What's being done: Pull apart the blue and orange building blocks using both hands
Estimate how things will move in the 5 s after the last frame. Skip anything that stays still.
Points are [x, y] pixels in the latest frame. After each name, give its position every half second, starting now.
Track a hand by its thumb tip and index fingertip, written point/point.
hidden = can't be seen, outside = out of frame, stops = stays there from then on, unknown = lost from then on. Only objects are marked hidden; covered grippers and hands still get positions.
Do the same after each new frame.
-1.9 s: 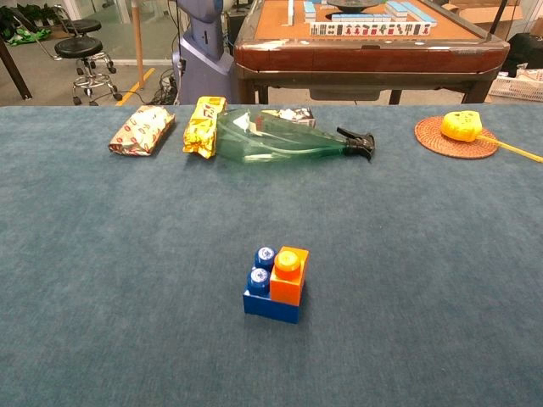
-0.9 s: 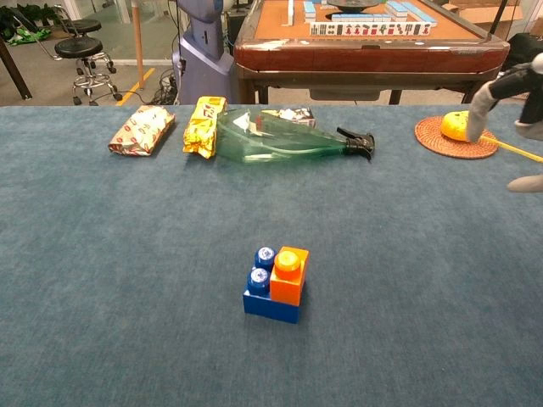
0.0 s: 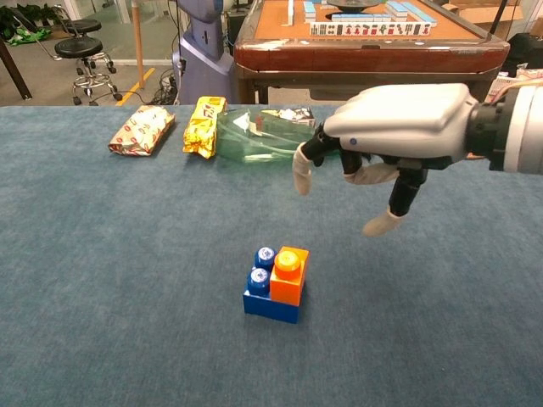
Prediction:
blue building block: [273, 290] [273, 290] [273, 290] [273, 290] [273, 290] [274, 290] [276, 288] [272, 279] [262, 254] [247, 199] [239, 139]
orange building block: [289, 275] [289, 275] [289, 275] [289, 275] [289, 275] [290, 275] [295, 275] [296, 270] [291, 248] [278, 193] [268, 132]
left robot hand: outside outside outside outside outside outside outside outside outside [0, 208]/[25, 142] [29, 169]/[50, 99]
right robot hand: [366, 231]/[304, 192] [349, 259]/[280, 225] [335, 269]/[265, 240] [326, 279]/[257, 253] [323, 284]/[256, 257] [323, 286]/[265, 261] [322, 285]/[280, 262] [318, 281]/[284, 255] [311, 259]/[283, 229] [296, 207]/[276, 171] [281, 150]/[271, 107]

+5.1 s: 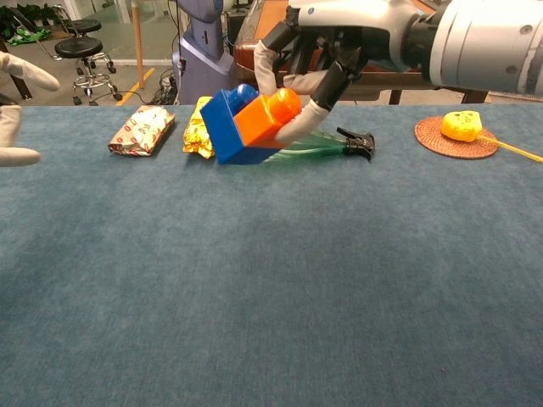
blue building block: [238, 127] [216, 97] [194, 91] [189, 94] [187, 101] [185, 109] [182, 114] [177, 116] [173, 120] [163, 133] [157, 165]
orange building block: [266, 120] [242, 88] [217, 82] [210, 80] [207, 85] [203, 91] [200, 97] [201, 98] [204, 95] [225, 84] [290, 105]
left robot hand: [37, 157]/[57, 86] [98, 118]/[108, 37] [135, 101]/[143, 27] [155, 118]/[159, 49] [161, 127]/[162, 62] [165, 129]/[166, 76] [169, 129]/[167, 82] [170, 129]/[165, 83] [165, 132]/[160, 86] [154, 147]/[149, 99] [147, 180]/[147, 129]
right robot hand: [278, 138]/[270, 93] [249, 104]/[247, 59] [220, 94]/[224, 53] [209, 88]/[216, 50] [204, 91]/[212, 54] [199, 95]/[208, 59] [196, 100]/[205, 64] [199, 101]/[208, 64] [203, 98]/[213, 62] [224, 88]/[234, 51] [292, 113]/[294, 77]

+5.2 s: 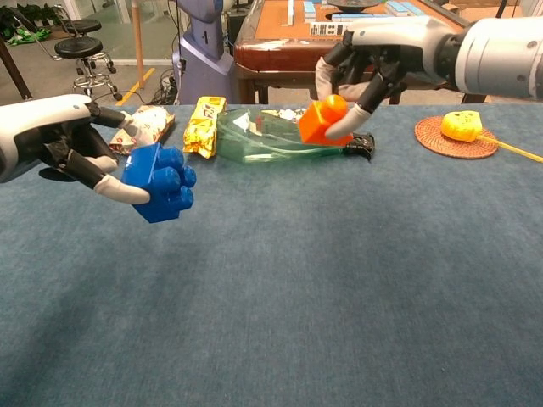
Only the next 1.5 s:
blue building block: [157, 182] [158, 243] [115, 298] [109, 306]
orange building block: [325, 123] [332, 177] [308, 193] [306, 196]
left robot hand: [147, 198]/[149, 144] [137, 205]/[147, 116] [54, 177]/[60, 79] outside
right robot hand: [328, 134]/[325, 98] [401, 165]/[356, 88] [485, 151]/[435, 72] outside

